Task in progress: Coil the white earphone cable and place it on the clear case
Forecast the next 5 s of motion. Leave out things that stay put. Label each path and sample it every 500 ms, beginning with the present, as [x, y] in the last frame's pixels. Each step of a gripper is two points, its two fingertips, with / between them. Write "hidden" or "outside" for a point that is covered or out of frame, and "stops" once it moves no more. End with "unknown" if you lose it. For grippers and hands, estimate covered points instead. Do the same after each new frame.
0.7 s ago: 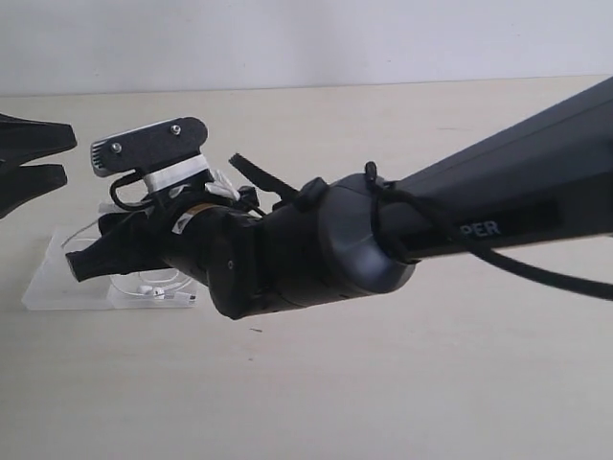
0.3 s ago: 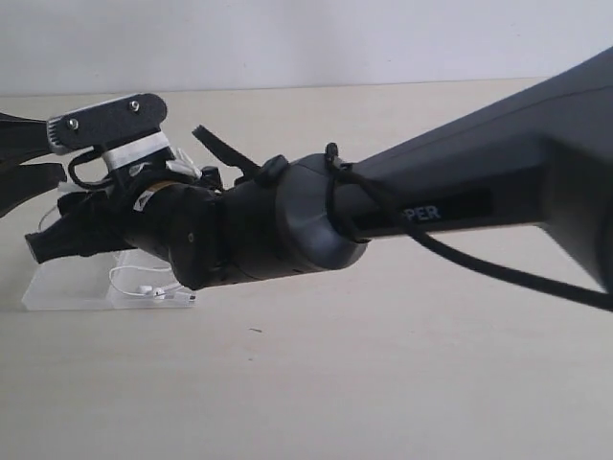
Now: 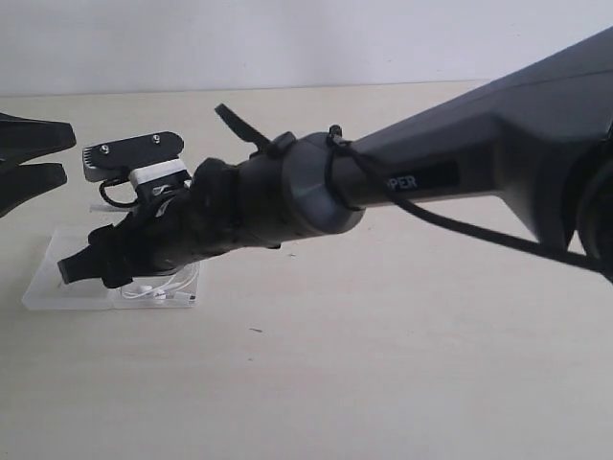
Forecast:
white earphone cable: [142, 262] [144, 259] [146, 257] [153, 260] [158, 262] stops
robot's left gripper: [68, 172]/[78, 135] [67, 171]/[78, 136] [68, 172]/[79, 137] [69, 178]/[81, 144] [69, 177]/[81, 146] [118, 159]/[126, 152] [112, 154]/[112, 154] [99, 180]/[99, 180] [89, 296]/[89, 297] [40, 271]/[40, 272] outside
robot's right gripper: [107, 260]/[159, 242] [108, 287]/[158, 261] [136, 236]/[182, 212] [136, 224]/[180, 198] [145, 156]/[185, 128] [232, 190]/[233, 189] [339, 202]/[340, 202] [418, 224]/[418, 224] [423, 224]/[423, 224] stops

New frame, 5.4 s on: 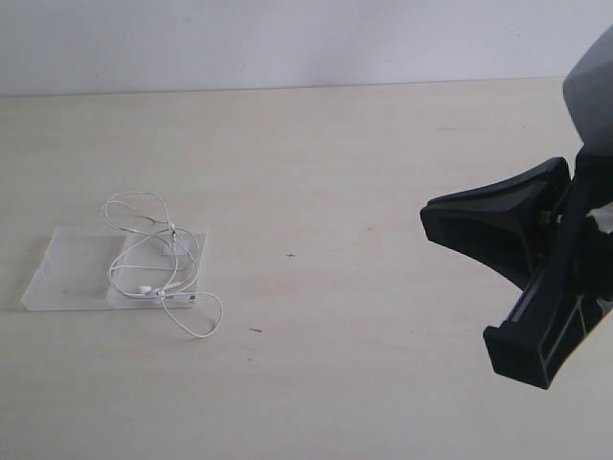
robot's right gripper: [423, 224]/[423, 224] [423, 224]/[423, 224] [423, 224]/[423, 224] [423, 224]/[423, 224] [423, 224]/[423, 224] [591, 109]/[592, 109] outside outside stops

